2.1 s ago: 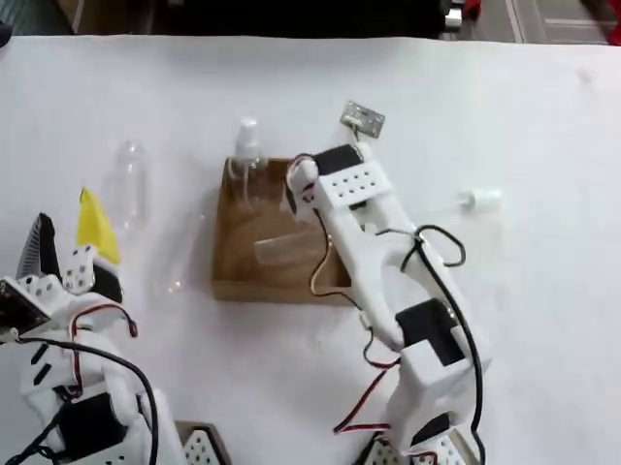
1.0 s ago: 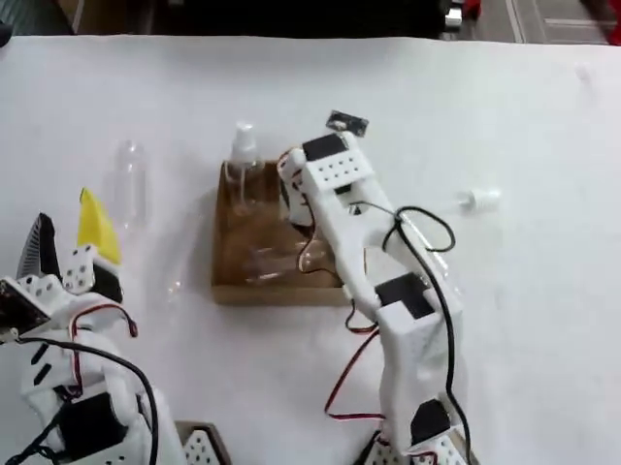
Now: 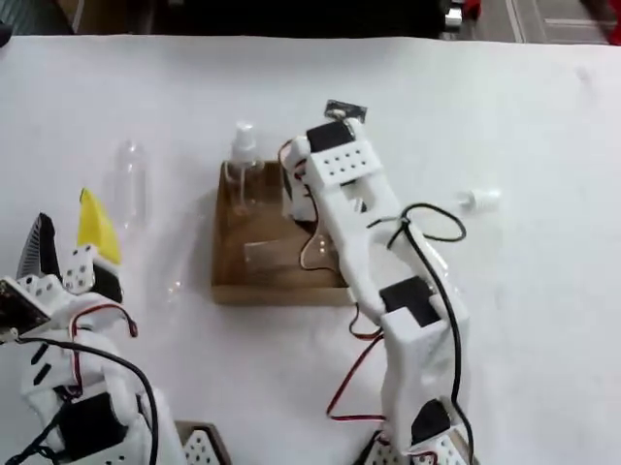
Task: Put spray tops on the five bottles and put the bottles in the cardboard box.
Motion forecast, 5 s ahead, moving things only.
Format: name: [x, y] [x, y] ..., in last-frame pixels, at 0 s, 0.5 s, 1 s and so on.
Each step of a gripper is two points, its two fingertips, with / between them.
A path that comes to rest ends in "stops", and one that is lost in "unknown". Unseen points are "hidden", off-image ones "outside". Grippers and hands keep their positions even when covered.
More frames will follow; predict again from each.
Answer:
clear uncapped bottle: [291, 255] [294, 251] [294, 259] [292, 266] [291, 266] [289, 266] [288, 266] [288, 266] hidden [279, 256] [380, 213]
left gripper: [42, 213]/[83, 188] [42, 213]/[83, 188] [52, 210]/[95, 187] [53, 210]/[96, 187] [53, 210]/[96, 187] [48, 209]/[91, 185] stops
right gripper: [307, 225]/[340, 215] [299, 225]/[335, 219] [299, 225]/[335, 219] [305, 230]/[340, 219] [305, 222]/[341, 213] [291, 241]/[325, 223] [278, 267]/[309, 238] [278, 271]/[306, 243] [275, 271]/[301, 245] [271, 267]/[296, 243] [364, 225]/[395, 207]

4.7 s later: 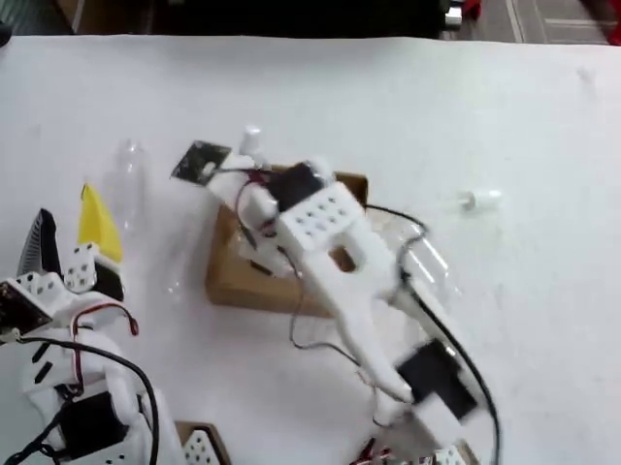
cardboard box: [288, 241] [288, 241] [288, 241] [288, 241] [288, 241] [288, 241] [288, 241] [294, 240] [302, 238] stops
clear uncapped bottle: [279, 256] [446, 184] [480, 225] [475, 242] [485, 242] [485, 242] [485, 242] [485, 242] [504, 247] [550, 259] [579, 278]
clear uncapped bottle: [180, 255] [180, 255] [180, 255] hidden hidden hidden hidden hidden hidden hidden [153, 242]
left gripper: [43, 208]/[85, 183] [49, 210]/[91, 186] [105, 196]/[154, 190] [141, 208]/[201, 211] [146, 232]/[199, 239] [155, 244]/[206, 254] [158, 248]/[206, 258] [167, 252]/[209, 262] [165, 251]/[204, 260] [146, 247]/[180, 253] [134, 244]/[166, 248]
right gripper: [269, 264]/[294, 241] [427, 199]/[463, 184] [456, 231]/[491, 232] [454, 247]/[489, 252] [466, 244]/[500, 252] [466, 244]/[500, 252] [466, 244]/[500, 252] [466, 244]/[500, 252] [485, 247]/[517, 258] [534, 254]/[562, 272] [565, 268]/[590, 292]

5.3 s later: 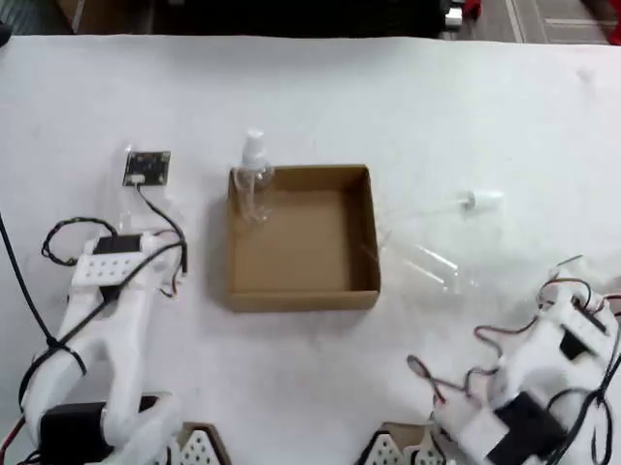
clear uncapped bottle: [582, 295] [573, 305] [575, 309] [576, 310] [576, 310] [576, 310] [576, 310] [578, 315] [577, 314] [577, 314] hidden
right gripper: [569, 283]/[593, 309] [558, 293]/[586, 323] [551, 305]/[580, 286] [538, 338]/[549, 296] [531, 343]/[546, 302] [530, 341]/[545, 301] [529, 342]/[544, 303] [522, 357]/[532, 331] [514, 347]/[536, 314] [525, 282]/[573, 240] [568, 242]/[616, 223]

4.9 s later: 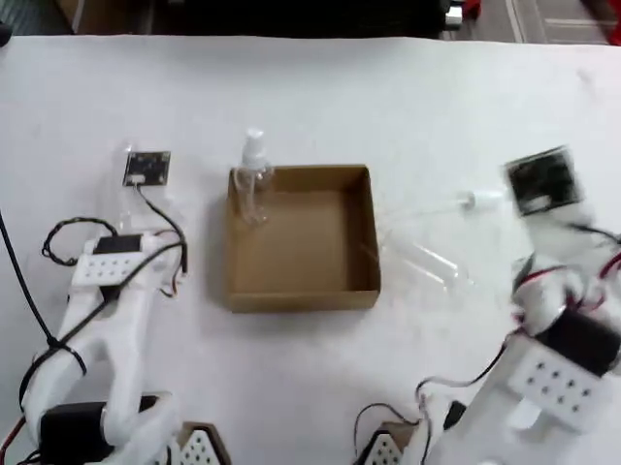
clear uncapped bottle: hidden [574, 316] [574, 316] [574, 313] [550, 270] [537, 251] [530, 240] [530, 242] [529, 239] [525, 232] [524, 228]
clear uncapped bottle: [429, 266] [429, 266] [429, 266] [429, 266] [429, 266] [429, 266] [429, 266] [429, 266] [431, 254] [423, 238] [417, 239]
right gripper: [568, 242]/[616, 223] outside outside [574, 316]/[609, 312] [529, 278]/[564, 282] [509, 272]/[540, 261] [498, 277]/[524, 244] [482, 283]/[496, 237] [476, 284]/[488, 233] [476, 281]/[492, 238] [475, 274]/[496, 236]

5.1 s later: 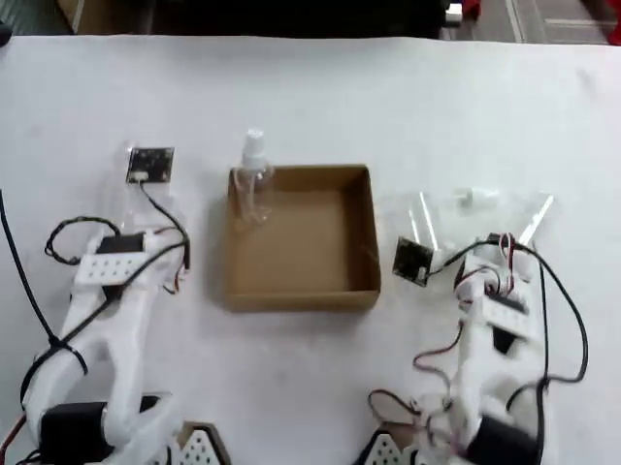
right gripper: [475, 272]/[497, 234] [468, 293]/[500, 235] [480, 290]/[510, 264] [487, 286]/[516, 280] [489, 279]/[517, 278] [496, 269]/[523, 273] [507, 250]/[538, 244] [525, 227]/[562, 208] [530, 223]/[557, 192] [521, 231]/[533, 189] [512, 232]/[524, 193]

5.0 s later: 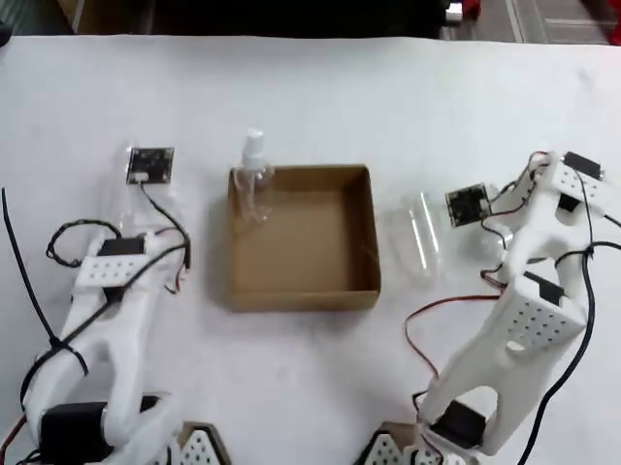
clear uncapped bottle: [522, 218] [527, 218] hidden [577, 228] [563, 215] [517, 210] [471, 205] [414, 229] [384, 225] [344, 247] [304, 268]
clear uncapped bottle: [153, 242] [153, 242] [153, 242] [153, 242] [152, 242] [146, 244] [140, 245] stops
left gripper: [136, 242]/[168, 246] [136, 242]/[168, 246] [136, 242]/[168, 246] [136, 242]/[168, 246] [133, 243]/[163, 247] [121, 239]/[140, 240] [109, 235]/[116, 233] [129, 235]/[137, 234] [232, 256]/[294, 285] [247, 259]/[301, 298] [262, 263]/[309, 312]
right gripper: [512, 232]/[524, 193] [511, 232]/[525, 196] [514, 231]/[532, 198] [518, 212]/[538, 183] [511, 184]/[538, 165] [470, 171]/[498, 159] [429, 158]/[458, 152] [379, 180]/[396, 174] [344, 186]/[365, 173] [300, 209]/[315, 197] [255, 232]/[266, 221]

